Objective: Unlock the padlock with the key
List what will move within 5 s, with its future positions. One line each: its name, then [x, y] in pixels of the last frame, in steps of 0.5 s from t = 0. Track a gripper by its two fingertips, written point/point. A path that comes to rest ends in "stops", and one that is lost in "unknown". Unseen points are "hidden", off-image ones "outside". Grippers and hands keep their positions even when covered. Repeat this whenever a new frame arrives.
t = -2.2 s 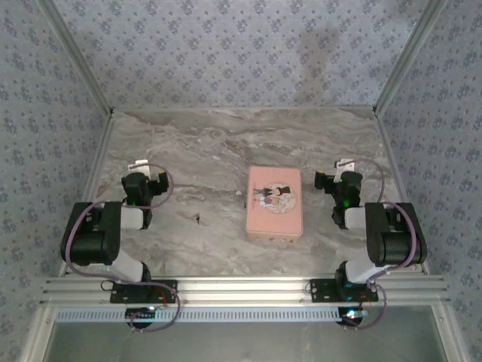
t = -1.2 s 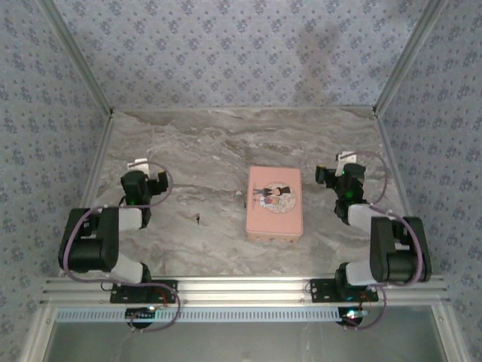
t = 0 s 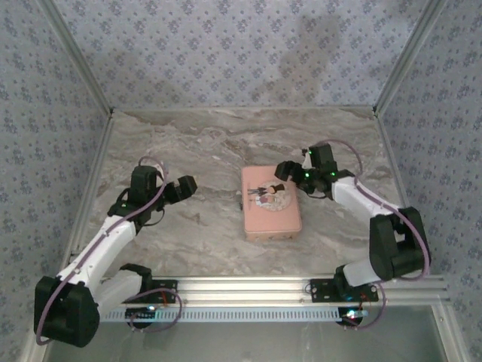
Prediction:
pink tin box: [271, 203] [249, 201] [249, 200] [248, 200] [243, 197] [243, 189] [245, 184] stops
small blue padlock: [242, 206] [222, 214] [223, 214] [223, 213] [226, 217] [237, 214] [244, 209] stops
robot's left gripper: [173, 192]/[193, 183] [177, 188]/[198, 179] [203, 160]/[222, 153] [218, 168]/[235, 162] [210, 180]/[225, 176] [208, 188]/[223, 183] [212, 188]/[229, 182] [207, 184]/[227, 177] [185, 199]/[202, 193] [187, 221]/[196, 217] [191, 220]/[199, 216]
robot's right gripper: [277, 173]/[294, 182] [250, 168]/[270, 172] [279, 199]/[300, 206] [270, 215]/[287, 223] [267, 198]/[283, 207] [265, 175]/[280, 183] [264, 159]/[279, 166] [264, 159]/[282, 167] [266, 165]/[284, 168] [269, 187]/[287, 188] [280, 191]/[298, 194]

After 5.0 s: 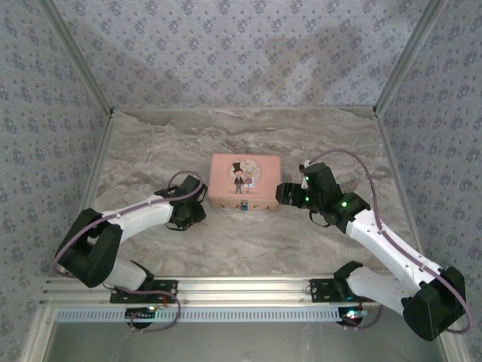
robot's left gripper: [191, 220]/[199, 216] [197, 214]/[199, 213] [195, 215]/[195, 215] [203, 189]/[203, 189] [229, 172]/[229, 172] [249, 169]/[249, 169] [251, 173]/[251, 173] [251, 173]/[251, 173] [251, 173]/[251, 173] [252, 172]/[252, 172] [255, 169]/[255, 169]
robot's right gripper: [280, 191]/[298, 194] [285, 193]/[304, 196] [287, 193]/[306, 197] [276, 189]/[291, 191] [265, 190]/[273, 187] [257, 181]/[264, 176] [255, 179]/[259, 175] [253, 179]/[257, 176] [253, 178]/[254, 177] stops

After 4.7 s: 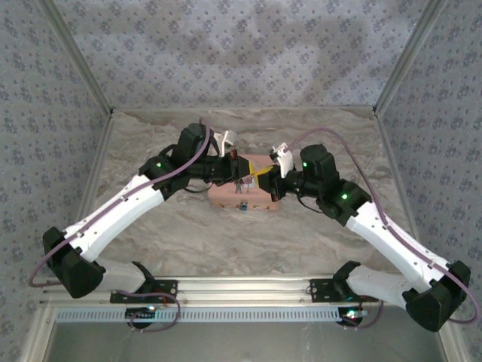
small metal key: [253, 174] [256, 170] [257, 169] [256, 167] stops
robot's left gripper: [253, 171]/[253, 171] [256, 167]/[256, 167] [257, 165]/[257, 165] stops
robot's right gripper: [254, 177]/[254, 176] [256, 174]/[256, 173] [256, 171]/[256, 171] [257, 176]/[260, 173] [254, 174]/[257, 172] [255, 171]/[256, 169] [255, 168]/[256, 168] [264, 170]/[267, 166] [258, 170]/[264, 163] [258, 166]/[263, 160] [256, 169]/[259, 165]

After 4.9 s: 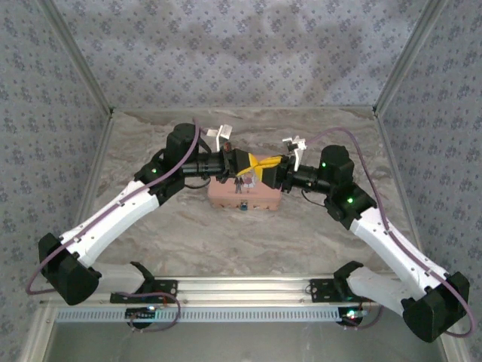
robot's left gripper: [257, 163]/[257, 163] [255, 162]/[255, 162] [250, 165]/[257, 158] [235, 172]/[244, 163] [247, 163]/[252, 162] [252, 165]/[257, 165] [248, 161]/[253, 163] [245, 161]/[252, 163] [245, 161]/[248, 162] [246, 163]/[246, 163] [247, 165]/[247, 165]

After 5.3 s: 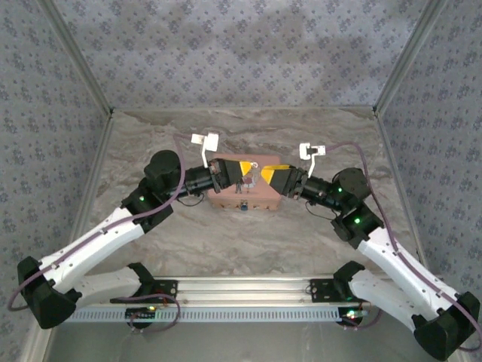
small metal key: [252, 165] [255, 181] [259, 189] [265, 186] [270, 183] [270, 183] [268, 183] [268, 180] [274, 166] hidden hidden
robot's left gripper: [250, 165]/[250, 165] [255, 173]/[255, 173] [260, 192]/[260, 192] [269, 187]/[269, 187] [267, 184]/[267, 184] [268, 184]/[268, 184] [267, 184]/[267, 184] [245, 175]/[253, 177] [223, 199]/[238, 199] [218, 205]/[237, 204] [215, 196]/[236, 194]
robot's right gripper: [262, 172]/[264, 169] [278, 169]/[285, 169] [277, 185]/[281, 184] [270, 186]/[272, 182] [271, 187]/[271, 184] [271, 186]/[271, 186] [271, 186]/[271, 186] [271, 185]/[272, 185] [279, 168]/[279, 168] [280, 159]/[280, 159] [277, 143]/[277, 143]

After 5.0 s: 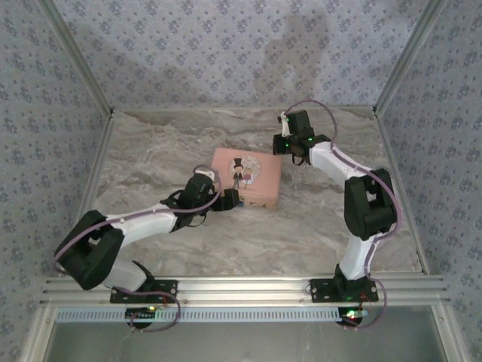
pink tin box: [246, 178] [248, 173] [249, 171] [252, 170] [252, 170] [252, 170] [254, 170] [255, 169] [258, 168] stops
small blue padlock: [241, 203] hidden [242, 195] [249, 193] [250, 193] [251, 195] [252, 194] [254, 194] [258, 193] stops
robot's left gripper: [215, 197]/[236, 195] [221, 193]/[241, 192] [233, 194]/[250, 198] [247, 196]/[260, 201] [247, 195]/[257, 199] [249, 197]/[259, 202] [254, 199]/[262, 203] [249, 195]/[260, 200] [255, 195]/[264, 200] [258, 196]/[265, 200] [254, 194]/[268, 197]

